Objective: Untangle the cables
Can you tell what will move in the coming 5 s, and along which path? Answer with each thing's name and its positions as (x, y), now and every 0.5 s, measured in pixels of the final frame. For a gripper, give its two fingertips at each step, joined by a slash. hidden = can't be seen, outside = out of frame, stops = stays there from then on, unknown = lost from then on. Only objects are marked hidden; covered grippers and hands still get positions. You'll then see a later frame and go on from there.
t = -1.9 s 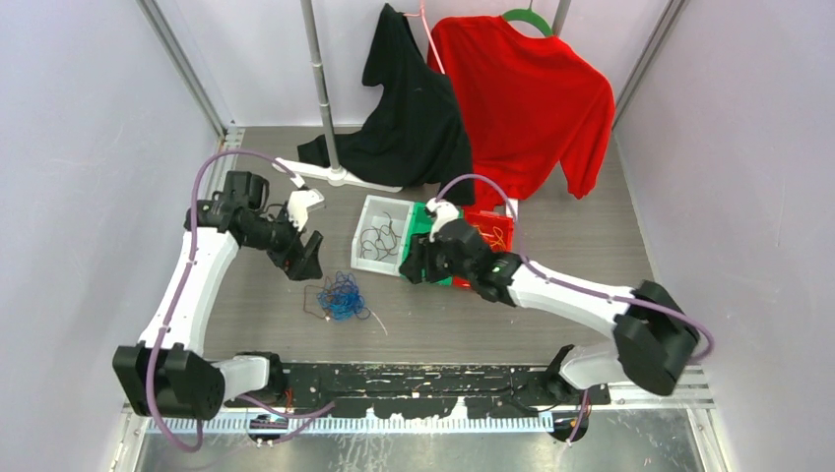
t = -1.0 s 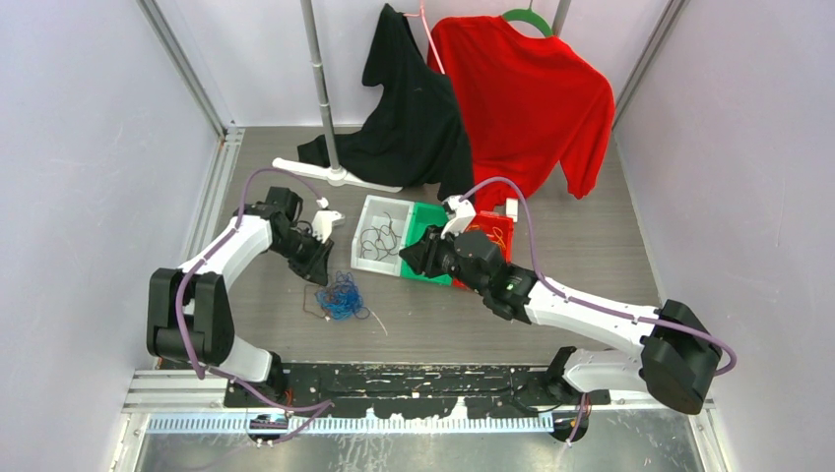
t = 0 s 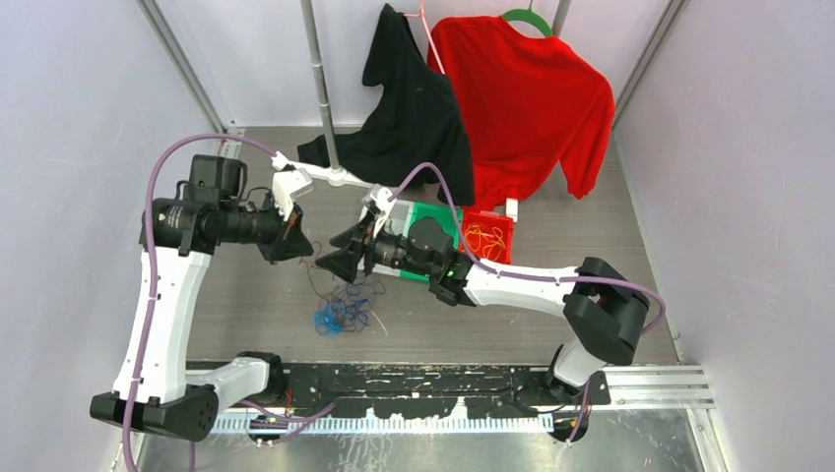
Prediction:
thin brown cable: (333, 289) (330, 278) (318, 259) (284, 220) (263, 200) (261, 200) (292, 232) (316, 268) (316, 282) (319, 290) (315, 278)
thin brown cable: (341, 309) (340, 301) (339, 302) (339, 304) (339, 303) (338, 301) (335, 292) (334, 295) (336, 308) stops
light blue cable: (329, 318) (326, 304) (326, 304) (327, 305) (325, 302) (322, 300) (325, 286) (330, 288) (333, 307) (333, 310) (331, 302)
robot's left gripper: (313, 249)/(313, 250) (310, 238)/(310, 239) (304, 210)/(304, 211) (251, 113)/(252, 114) outside (177, 52)/(179, 53) (255, 152)/(262, 157) (307, 253)/(312, 266) (310, 263)/(311, 280) (315, 262)/(315, 283) (318, 255)/(318, 256)
robot's right gripper: (316, 261)/(329, 242) (302, 272)/(312, 251) (297, 269)/(306, 257) (314, 288)/(324, 278) (316, 293)/(326, 284) (308, 277)/(311, 275) (309, 259)/(309, 259) (309, 261)/(309, 261) (312, 286)/(312, 286) (312, 294)/(312, 294) (302, 296)/(301, 292)

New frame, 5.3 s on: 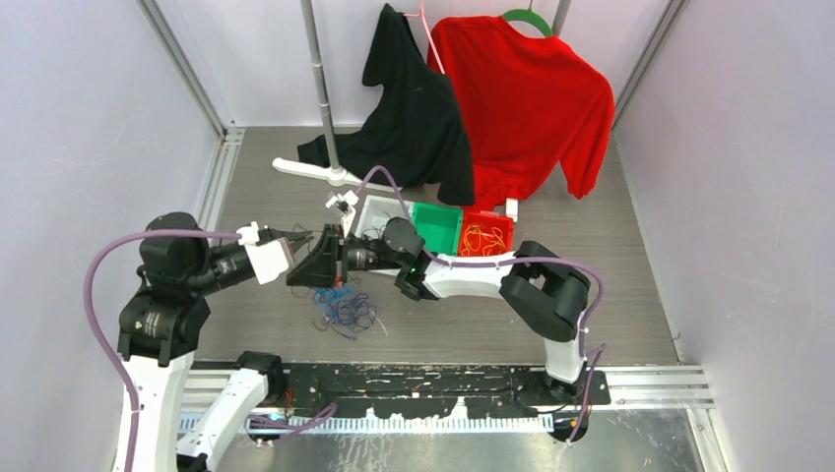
thin brown cable: (309, 263) (287, 219) (284, 177) (317, 218) (354, 197) (376, 198) (385, 219) (386, 230) (384, 237) stops
robot's left gripper: (314, 233)/(314, 234) (277, 172)/(278, 173) (250, 113)/(251, 114) (307, 145)/(308, 146) (348, 131)/(348, 131) (383, 136)/(384, 137) (389, 157)/(389, 157) (379, 191)/(379, 192) (384, 221)/(384, 221) (375, 201)/(382, 235) (339, 196)/(354, 226)
robot's right gripper: (286, 282)/(286, 278) (300, 290)/(303, 286) (315, 289)/(327, 274) (336, 235)/(351, 222) (411, 220)/(432, 215) (442, 213)/(464, 211) (449, 214)/(471, 213) (449, 215)/(470, 214) (452, 215)/(472, 215) (452, 216)/(471, 216) (405, 231)/(418, 227)

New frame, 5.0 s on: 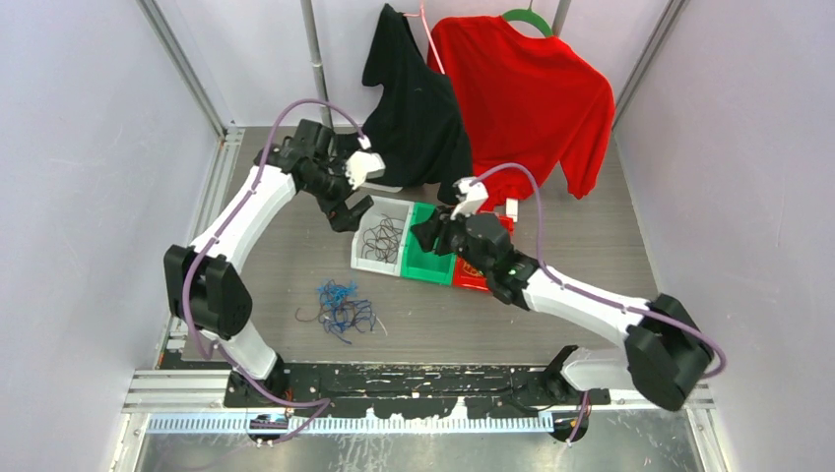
thin brown cable: (327, 310) (327, 310) (327, 310) (327, 310) (328, 297) (329, 283) (324, 267) (326, 245) (304, 213) (263, 180) (252, 172)
light blue cable: (335, 295) (335, 295) (335, 295) (335, 295) (335, 291) (334, 288) (334, 287) (355, 288) (344, 278) (306, 250) (291, 243)
robot's left gripper: (342, 197)/(357, 227) (304, 237)/(321, 264) (302, 292)/(308, 325) (314, 306)/(314, 333) (316, 308)/(314, 325) (303, 291)/(303, 292) (300, 242)/(300, 243) (288, 200)/(289, 201) (253, 134)/(254, 135) (191, 56)/(193, 57) (201, 70)/(203, 70)
robot's right gripper: (412, 228)/(426, 225) (382, 238)/(386, 237) (377, 234)/(381, 233) (386, 211)/(394, 207) (406, 214)/(412, 212) (402, 216)/(407, 214) (332, 262)/(345, 237) (301, 259)/(314, 237) (313, 275)/(323, 262) (325, 308)/(335, 296) (317, 284)/(334, 261)

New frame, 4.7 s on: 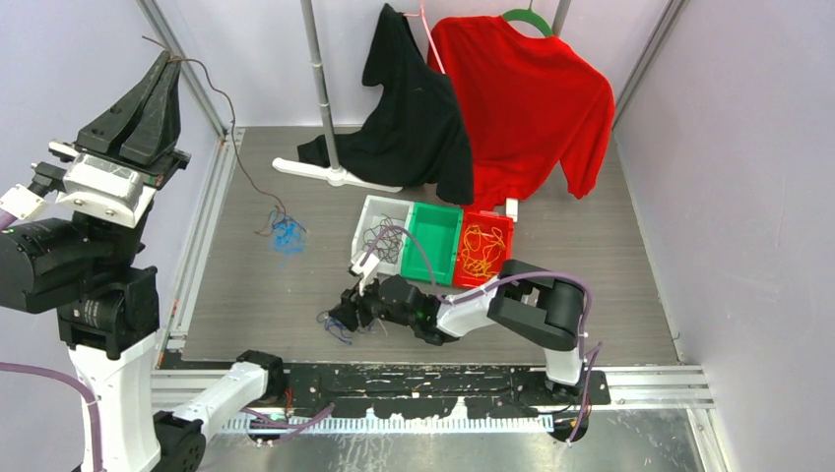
thin brown cable: (244, 167) (257, 176) (271, 185) (277, 191) (274, 183) (271, 183) (286, 221) (298, 250) (298, 255) (312, 288) (317, 316)
light blue cable: (287, 236) (294, 248) (300, 260) (301, 265) (300, 269) (313, 281) (327, 309) (330, 320) (329, 312) (343, 302) (352, 302)
dark blue cable: (347, 318) (347, 318) (347, 318) (347, 318) (347, 318) (346, 319) (346, 319) (345, 318) (344, 316) (363, 294) (354, 271)
dark blue cable: (350, 318) (350, 318) (350, 318) (350, 318) (350, 318) (349, 319) (348, 319) (348, 319) (347, 318) (365, 300) (368, 292)
robot's left gripper: (176, 50)/(178, 50) (218, 80)/(220, 81) (228, 85)/(230, 86) (226, 81)/(227, 82) (209, 60)/(211, 61) (192, 2)/(194, 3) (206, 96)/(207, 97) (235, 82)/(236, 82) (221, 83)/(222, 83) (286, 200)/(296, 213) (316, 233)/(330, 264)
robot's right gripper: (329, 312)/(342, 298) (305, 255)/(320, 232) (302, 270)/(314, 250) (307, 264)/(311, 258) (316, 268)/(317, 267) (315, 274)/(316, 273) (330, 297)/(349, 277) (359, 312)/(375, 297) (362, 310)/(362, 310) (364, 264)/(364, 264) (347, 236)/(347, 236)

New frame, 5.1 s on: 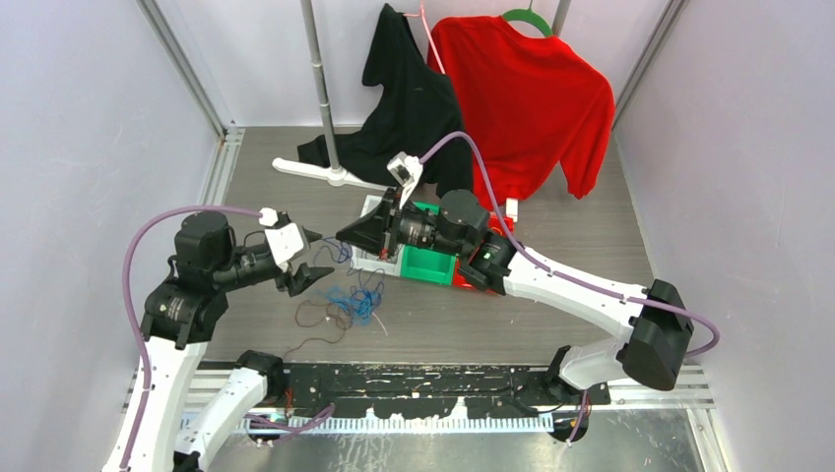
light blue cable: (354, 304) (354, 305) (352, 307) (349, 317) (344, 318) (342, 316) (350, 319) (356, 320) stops
dark blue cable: (347, 265) (344, 273) (336, 265) (325, 261) (314, 244) (303, 219) (281, 166) (275, 162) (297, 203) (323, 231) (332, 228)
dark blue cable: (367, 292) (366, 295) (364, 297) (361, 311) (357, 316) (354, 313) (356, 312) (362, 310) stops
robot's left gripper: (323, 237)/(334, 266) (327, 244)/(330, 256) (325, 240)/(325, 241) (306, 221)/(306, 222) (293, 181)/(294, 182) (283, 160)/(283, 161) (276, 139)/(277, 140) (216, 77)/(217, 78) (300, 162)/(301, 163) (319, 195)/(320, 196) (325, 211)/(326, 211)
robot's right gripper: (337, 234)/(337, 234) (329, 246)/(329, 246) (330, 250)/(336, 238) (326, 263)/(334, 241) (311, 281)/(319, 261) (337, 274)/(349, 249) (309, 273)/(315, 261) (322, 309)/(336, 293) (341, 240)/(356, 204) (323, 254)/(336, 222) (327, 231)/(327, 231)

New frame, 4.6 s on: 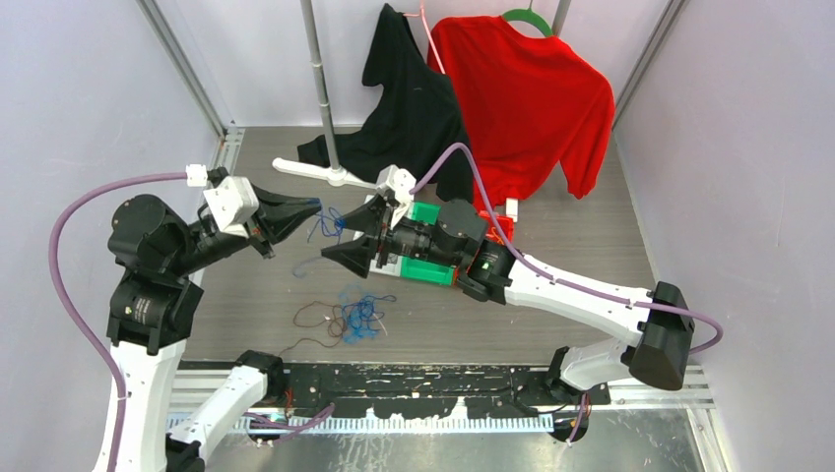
dark blue cable: (325, 233) (334, 227) (392, 224) (429, 233) (431, 240) (430, 245) stops
dark blue cable: (367, 309) (367, 309) (367, 309) (367, 309) (367, 309) (367, 309) (367, 309) (366, 310) (364, 310) (361, 303) (367, 237)
robot's left gripper: (321, 200)/(321, 201) (326, 211)/(326, 212) (296, 204)/(325, 242) (284, 205)/(316, 242) (283, 202)/(314, 240) (282, 200)/(314, 238) (288, 206)/(318, 244) (289, 211)/(316, 252) (288, 210)/(314, 252) (287, 212)/(312, 255) (296, 227)/(316, 271)
robot's right gripper: (322, 250)/(334, 222) (329, 229)/(329, 229) (406, 198)/(406, 198) (437, 217)/(437, 217) (439, 227)/(449, 222) (423, 226)/(437, 217) (369, 298)/(382, 287) (363, 301)/(376, 294) (358, 303)/(367, 300) (362, 289)/(362, 289) (372, 219)/(372, 219)

